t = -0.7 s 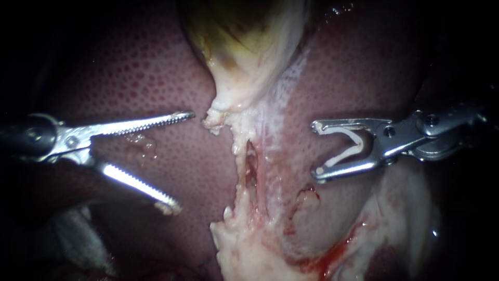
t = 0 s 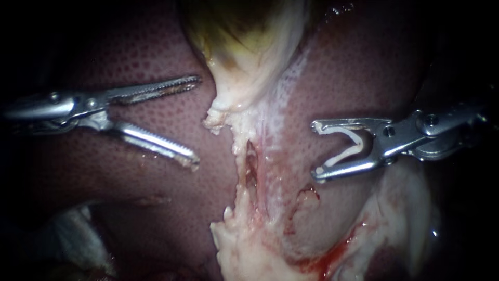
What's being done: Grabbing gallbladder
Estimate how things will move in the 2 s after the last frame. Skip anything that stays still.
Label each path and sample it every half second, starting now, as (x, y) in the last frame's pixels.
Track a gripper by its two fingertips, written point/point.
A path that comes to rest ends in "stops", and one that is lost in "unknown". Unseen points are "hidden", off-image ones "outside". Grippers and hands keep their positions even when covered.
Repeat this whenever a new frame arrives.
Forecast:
left gripper: (200, 79)/(197, 164) (210, 92)/(208, 145) (220, 105)/(218, 126) (211, 103)/(209, 112) (193, 94)/(192, 103)

